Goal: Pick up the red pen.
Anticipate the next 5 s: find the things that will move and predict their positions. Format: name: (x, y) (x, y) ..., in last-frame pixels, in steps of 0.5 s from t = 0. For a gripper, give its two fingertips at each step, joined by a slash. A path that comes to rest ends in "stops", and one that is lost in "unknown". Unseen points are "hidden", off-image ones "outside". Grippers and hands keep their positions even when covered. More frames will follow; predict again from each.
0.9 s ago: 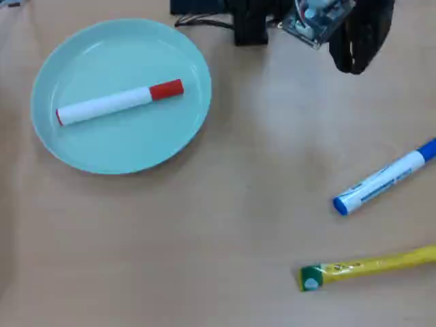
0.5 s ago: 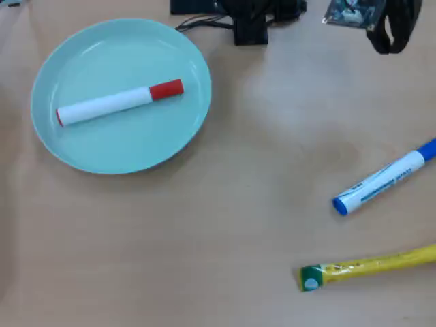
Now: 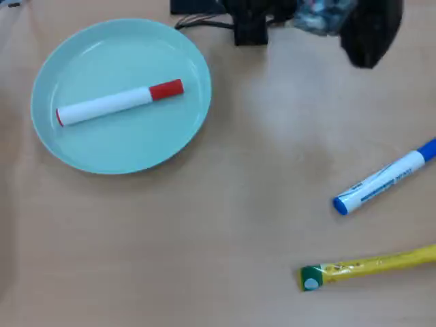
white marker pen with red cap: (120, 102) (120, 102) (120, 102) (120, 102) (120, 102) (120, 102) (120, 102) (120, 102) (120, 102) (120, 97) (120, 91)
black robot gripper: (362, 67)/(369, 67) (257, 66)/(260, 67) (171, 40)/(173, 42) (161, 47)/(163, 49) (152, 58)/(154, 61) (138, 67)/(141, 73) (126, 76)/(130, 86) (120, 84)/(128, 107) (115, 91)/(126, 127) (116, 88)/(125, 118) (117, 85)/(124, 109)

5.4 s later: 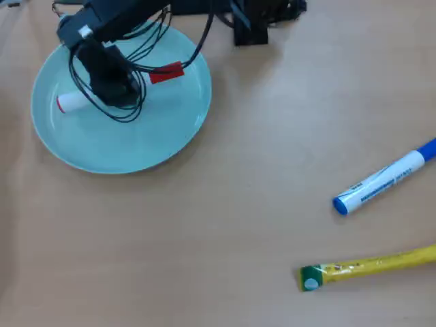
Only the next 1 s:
white marker pen with red cap: (121, 87) (110, 72) (103, 41)
black robot gripper: (118, 83)/(123, 102) (114, 70)/(117, 89) (111, 46)/(113, 65)

